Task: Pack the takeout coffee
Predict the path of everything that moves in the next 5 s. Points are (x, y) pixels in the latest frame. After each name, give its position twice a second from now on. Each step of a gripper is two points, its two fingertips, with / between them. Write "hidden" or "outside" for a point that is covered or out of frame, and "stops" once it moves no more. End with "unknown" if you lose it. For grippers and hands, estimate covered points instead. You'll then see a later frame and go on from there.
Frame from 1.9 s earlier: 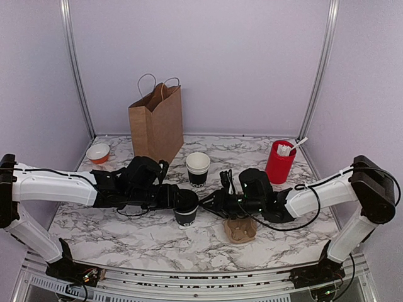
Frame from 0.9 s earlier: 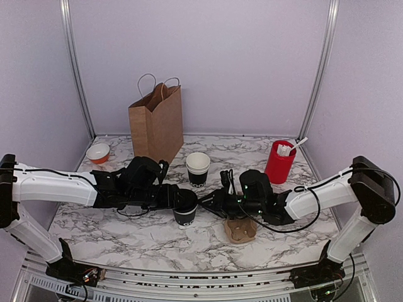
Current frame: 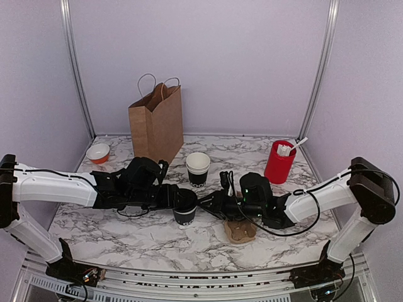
black lidded coffee cup: (184, 207) (183, 206) (181, 204) (180, 203) (180, 203) (179, 203) stops
robot's left gripper: (171, 201)/(186, 199) (170, 201)/(185, 199) (168, 200)/(183, 197) (166, 199)/(181, 197) (165, 199)/(181, 197) (158, 191)/(174, 188) (155, 188)/(170, 185) (154, 191)/(169, 188) (156, 193)/(170, 190) (157, 193)/(170, 190) (160, 191)/(174, 188)
robot's right gripper: (197, 203)/(201, 206) (193, 202)/(196, 204) (190, 201)/(191, 202) (189, 201)/(193, 204) (191, 201)/(197, 204) (190, 192)/(197, 194) (177, 189)/(186, 187) (181, 191)/(192, 187) (179, 192)/(190, 189) stops

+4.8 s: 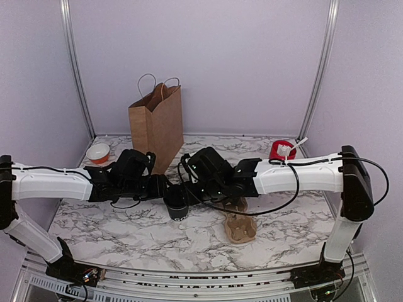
black lidded coffee cup: (177, 202) (177, 202) (178, 201) (177, 202) (177, 202) (177, 202) (177, 202) (177, 202) (177, 207) (169, 212) (162, 213)
robot's left gripper: (159, 191)/(173, 188) (161, 189)/(176, 187) (154, 186)/(168, 183) (148, 191)/(162, 188) (152, 194)/(165, 192) (153, 195)/(166, 192) (154, 196)/(166, 193) (154, 196)/(166, 192) (156, 191)/(169, 189) (152, 188)/(166, 186) (142, 194)/(157, 191)
robot's right gripper: (179, 196)/(190, 193) (185, 183)/(196, 181) (189, 183)/(198, 182) (187, 187)/(196, 187) (187, 189)/(196, 188) (187, 190)/(196, 189) (188, 192)/(197, 192) (187, 193)/(196, 193) (189, 199)/(199, 199) (191, 199)/(202, 198) (184, 198)/(195, 196)

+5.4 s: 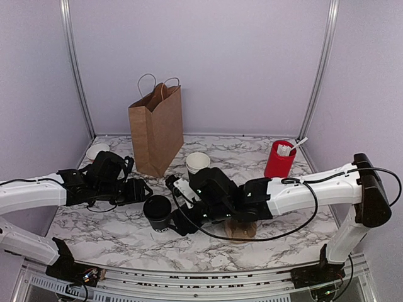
black lidded coffee cup: (158, 213) (159, 214) (161, 212) (167, 208) (173, 205) (174, 204) (176, 205) stops
robot's left gripper: (137, 196)/(152, 193) (136, 207)/(150, 201) (140, 212)/(153, 206) (145, 217)/(157, 211) (144, 215)/(157, 210) (144, 185)/(157, 180) (151, 193)/(164, 189) (152, 202)/(165, 199) (149, 202)/(162, 198) (154, 196)/(165, 193) (158, 196)/(166, 195)
robot's right gripper: (165, 223)/(180, 213) (161, 238)/(177, 225) (158, 232)/(176, 219) (169, 223)/(188, 213) (182, 219)/(201, 209) (188, 214)/(207, 206) (187, 209)/(206, 205) (188, 202)/(206, 200) (188, 195)/(205, 194) (183, 196)/(200, 195) (182, 196)/(199, 195)

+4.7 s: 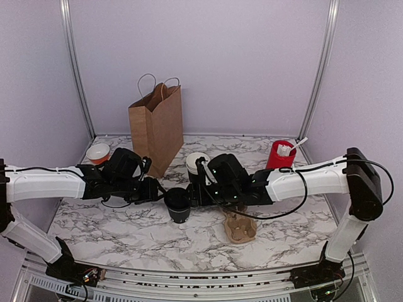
robot's left gripper: (155, 197)/(166, 194) (159, 197)/(166, 195) (162, 197)/(168, 196) (163, 198)/(169, 196) (163, 202)/(169, 200) (166, 203)/(172, 202) (169, 203)/(174, 202) (165, 201)/(173, 201) (159, 200)/(169, 201) (156, 190)/(170, 191) (168, 193)/(184, 195)
robot's right gripper: (183, 196)/(199, 195) (182, 196)/(199, 195) (182, 196)/(199, 195) (182, 196)/(199, 195) (183, 196)/(199, 196) (184, 197)/(200, 196) (185, 198)/(201, 196) (185, 197)/(202, 195) (186, 196)/(203, 193) (199, 188)/(215, 187) (204, 198)/(218, 199)

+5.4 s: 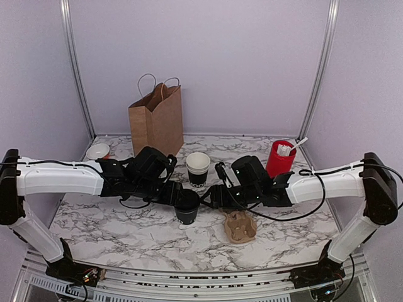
robot's left gripper: (170, 195)/(186, 197) (170, 198)/(186, 200) (170, 198)/(186, 199) (170, 197)/(185, 199) (169, 197)/(185, 199) (169, 196)/(185, 198) (168, 195)/(184, 197) (168, 194)/(184, 196) (165, 189)/(182, 190) (138, 179)/(159, 174) (131, 181)/(153, 176)
robot's right gripper: (201, 200)/(213, 201) (199, 202)/(212, 203) (197, 200)/(210, 201) (196, 200)/(210, 200) (196, 200)/(210, 200) (193, 197)/(208, 197) (192, 195)/(207, 195) (190, 186)/(205, 187) (201, 180)/(218, 180) (175, 198)/(196, 188) (169, 202)/(191, 191)

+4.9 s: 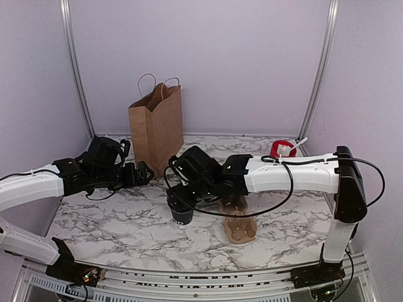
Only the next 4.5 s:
black lidded coffee cup: (181, 206) (182, 204) (182, 202) (184, 199) (229, 185) (279, 189) (290, 194) (294, 196) stops
robot's left gripper: (131, 180)/(153, 174) (130, 182)/(152, 177) (130, 183)/(152, 178) (130, 183)/(152, 178) (131, 184)/(153, 179) (134, 183)/(156, 178) (135, 183)/(157, 178) (135, 183)/(157, 178) (135, 183)/(157, 178) (123, 146)/(146, 138)
robot's right gripper: (169, 200)/(190, 190) (169, 204)/(190, 194) (171, 204)/(190, 195) (174, 196)/(194, 187) (222, 176)/(243, 173) (284, 183)/(302, 186) (288, 186)/(308, 190) (288, 185)/(311, 190) (288, 172)/(312, 177) (265, 162)/(290, 162)

